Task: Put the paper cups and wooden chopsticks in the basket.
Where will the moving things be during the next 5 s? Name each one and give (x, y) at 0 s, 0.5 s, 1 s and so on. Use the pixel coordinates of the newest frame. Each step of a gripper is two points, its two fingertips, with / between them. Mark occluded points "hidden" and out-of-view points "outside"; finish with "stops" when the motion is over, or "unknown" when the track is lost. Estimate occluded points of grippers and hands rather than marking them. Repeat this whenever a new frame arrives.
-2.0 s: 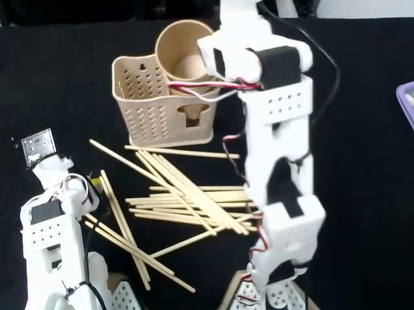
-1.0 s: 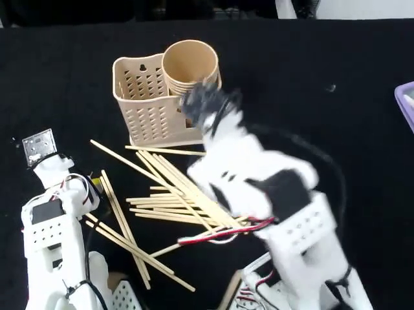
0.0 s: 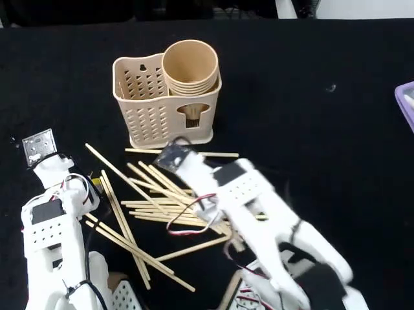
wooden chopstick: (197, 203) (232, 180) (234, 179) (236, 178) (238, 176) (241, 175) (238, 172) (233, 170) (217, 150) (179, 96) (144, 51)
wooden chopstick: (188, 199) (224, 184) (227, 186) (228, 184) (230, 181) (231, 178) (233, 176) (235, 174) (219, 152) (181, 97) (146, 52)
wooden chopstick: (197, 208) (203, 197) (204, 197) (204, 197) (204, 196) (204, 196) (203, 197) stops
wooden chopstick: (178, 198) (188, 196) stops
right gripper: (211, 214)/(223, 207) (244, 200)/(257, 193) (247, 199)/(260, 193) (237, 191)/(250, 184) (236, 188)/(249, 180) (234, 184)/(247, 176) (234, 180)/(244, 173) (235, 178)/(241, 174) (218, 156)/(225, 152) (175, 97)/(185, 93) (136, 48)/(149, 45)

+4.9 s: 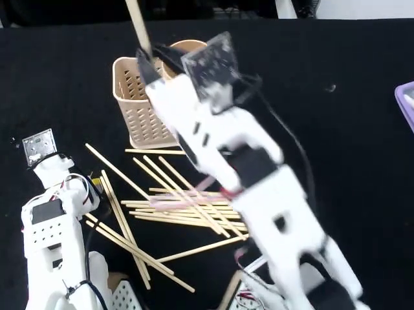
wooden chopstick: (148, 52) (126, 46) (130, 87) (142, 105) stops
wooden chopstick: (150, 53) (128, 48) (136, 107) (157, 108) stops
wooden chopstick: (202, 199) (202, 199) (202, 199) (202, 199) (201, 198) (197, 195) (194, 192) (200, 186) (205, 181) (217, 189) (226, 202)
wooden chopstick: (187, 197) (187, 197) (187, 197) (187, 197) (185, 196) (182, 193) (178, 191) (191, 187) (203, 183) (212, 187) (214, 194)
wooden chopstick: (177, 196) (177, 196) (177, 196) (177, 196) (178, 196) (178, 195) (179, 194) (180, 189) (182, 184) (182, 185) (186, 184)
right gripper: (140, 49)/(154, 46) (118, 41)/(129, 39) (149, 85)/(175, 72) (184, 182)/(202, 172) (186, 201)/(202, 191) (187, 200)/(199, 191) (187, 198)/(197, 191) (198, 195)/(206, 188) (209, 191)/(216, 186) (214, 193)/(223, 188) (214, 199)/(225, 192)

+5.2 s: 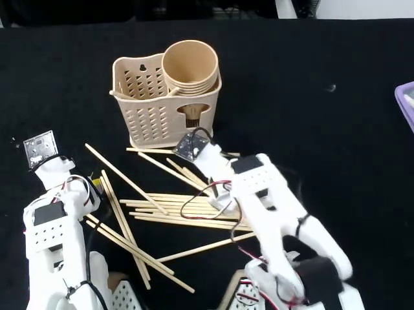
wooden chopstick: (226, 203) (228, 202) (233, 194) (236, 187) (231, 185) (207, 150) (165, 93) (141, 55) (133, 54) (136, 77) (136, 77)
wooden chopstick: (214, 194) (218, 198) (222, 190) (224, 185) (224, 184) (206, 151) (164, 95) (139, 57) (130, 59) (132, 87) (132, 87)
wooden chopstick: (189, 182) (210, 197) (210, 197) (209, 197) (208, 198) stops
left gripper: (91, 188)/(96, 185) (91, 188)/(96, 185) (91, 188)/(96, 185) (91, 188)/(96, 185) (91, 188)/(96, 185) (91, 188)/(96, 185) (91, 188)/(96, 185) (91, 188)/(96, 185) (91, 188)/(96, 185) (91, 188)/(96, 185) (68, 189)/(73, 186)
right gripper: (215, 200)/(225, 192) (249, 216)/(256, 211) (239, 203)/(246, 197) (229, 192)/(236, 186) (227, 188)/(233, 183) (210, 157)/(217, 153) (164, 98)/(174, 93) (130, 47)/(141, 41) (141, 83)/(153, 75) (181, 178)/(196, 167) (155, 234)/(165, 220)

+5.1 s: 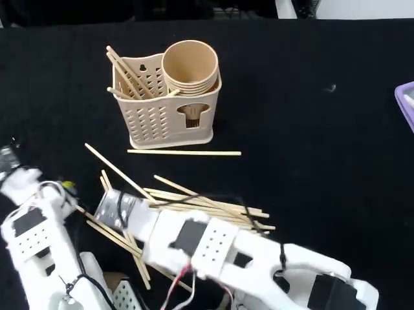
wooden chopstick: (127, 179) (127, 179) (126, 178) (132, 172) (138, 166) (138, 166) (141, 171) (144, 175) (148, 187) (146, 189) (142, 183)
wooden chopstick: (125, 240) (125, 240) (138, 224) (160, 214) (179, 206) (180, 199) (184, 201) (188, 203) (186, 201) (177, 196) (161, 187)
wooden chopstick: (140, 256) (140, 256) (154, 237) (172, 225) (187, 219) (188, 222) (191, 226) (195, 229) stops
wooden chopstick: (212, 247) (212, 247) hidden hidden (227, 239) stops
wooden chopstick: (124, 233) (124, 233) (130, 220) (133, 215) stops
left gripper: (63, 189)/(68, 186) (44, 190)/(49, 187) stops
right gripper: (150, 245)/(159, 231) (140, 259)/(145, 244) (150, 240)/(156, 228) (173, 231)/(180, 220) (187, 221)/(195, 210) (166, 198)/(175, 188) (167, 196)/(177, 185) (168, 194)/(179, 182) (166, 196)/(176, 185) (161, 193)/(169, 184) (157, 189)/(162, 181)

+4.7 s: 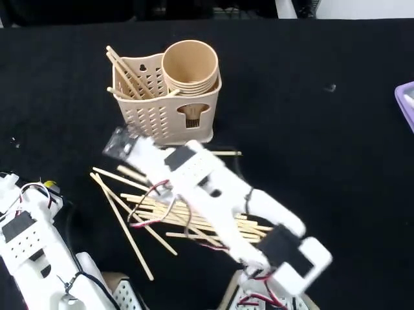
wooden chopstick: (146, 189) (139, 179) (131, 168) (128, 135) (126, 97) (125, 59) (134, 78) (136, 83) stops
wooden chopstick: (171, 194) (153, 182) (136, 170) (130, 137) (128, 99) (126, 61) (134, 81) stops
right gripper: (158, 192)/(165, 183) (156, 187)/(161, 180) (153, 181)/(157, 176) (142, 145)/(148, 140) (130, 100)/(138, 96) (117, 55)/(128, 52) (146, 102)/(163, 89) (187, 185)/(203, 173) (202, 229)/(214, 215) (202, 235)/(212, 221) (201, 239)/(210, 226)

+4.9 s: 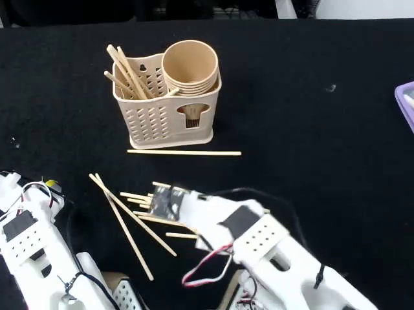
wooden chopstick: (195, 231) (193, 226) (193, 213) (201, 187) (171, 93) (138, 45) (129, 59) (136, 78) (138, 82) stops
wooden chopstick: (227, 239) (227, 240) (226, 241) (226, 241) (226, 241) (226, 241) (226, 241) (226, 241) hidden hidden (196, 249)
left gripper: (47, 188)/(52, 185) (47, 188)/(52, 185) (47, 188)/(52, 185) (47, 188)/(52, 185) (47, 188)/(52, 185) (47, 188)/(52, 185) (47, 188)/(52, 185) (47, 188)/(52, 185) (42, 189)/(47, 186) (38, 190)/(44, 187) (37, 189)/(42, 186)
right gripper: (202, 240)/(211, 226) (199, 234)/(205, 223) (204, 222)/(208, 215) (211, 197)/(215, 191) (171, 97)/(181, 92) (131, 37)/(143, 33) (124, 47)/(144, 41) (142, 146)/(160, 133) (137, 225)/(149, 208) (127, 235)/(137, 221) (125, 226)/(132, 217)

